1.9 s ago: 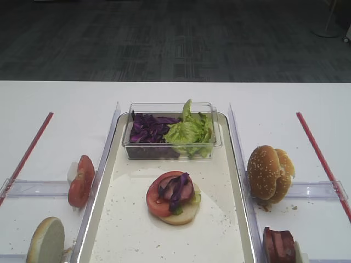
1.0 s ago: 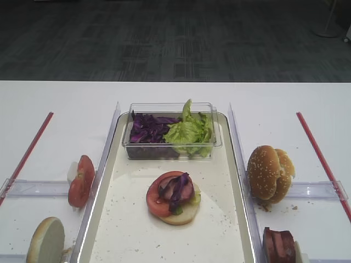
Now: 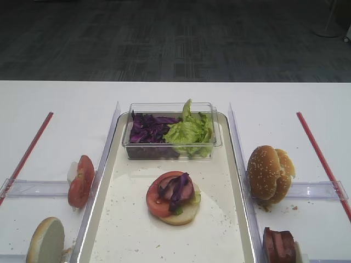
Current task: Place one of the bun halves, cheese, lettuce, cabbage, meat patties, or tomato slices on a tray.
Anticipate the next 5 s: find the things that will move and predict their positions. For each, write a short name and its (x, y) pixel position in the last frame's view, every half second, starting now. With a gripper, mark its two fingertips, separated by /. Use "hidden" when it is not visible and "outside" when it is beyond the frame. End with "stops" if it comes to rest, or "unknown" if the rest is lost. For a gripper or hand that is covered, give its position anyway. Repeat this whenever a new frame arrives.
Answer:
robot's right gripper: outside outside outside (347, 165)/outside (337, 154)/outside (317, 152)/(345, 157) (283, 154)/(310, 157) (267, 157)/(294, 159) (260, 170)/(287, 172) (257, 176)/(281, 179) (265, 177)/(276, 178)

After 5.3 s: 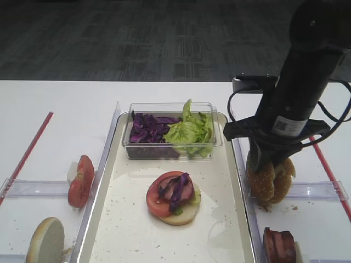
sesame top bun: (261, 174) (262, 163) (243, 155) (205, 144) (166, 125) (164, 139) (167, 163) (169, 173) (171, 179) (171, 179) (171, 183)
robot's right gripper: (266, 178)/(278, 179) (269, 171)/(280, 172) (269, 163)/(280, 164) (210, 127)/(218, 133) (194, 107)/(200, 114) (190, 116)/(196, 123) (186, 141)/(192, 148) (186, 156)/(193, 162) (187, 159)/(194, 165) (188, 159)/(194, 165) (187, 163)/(194, 169)

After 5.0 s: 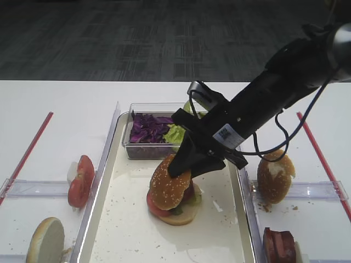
sesame top bun: (171, 182) (174, 186) (178, 189) stops
robot's right gripper: (187, 163)/(194, 169) (187, 165)/(198, 175) (188, 170)/(207, 185) (189, 171)/(208, 185) (200, 159)/(219, 175) (201, 151)/(220, 167) (210, 113)/(229, 131) (240, 101)/(262, 114) (308, 130)/(341, 127) (343, 126)/outside outside

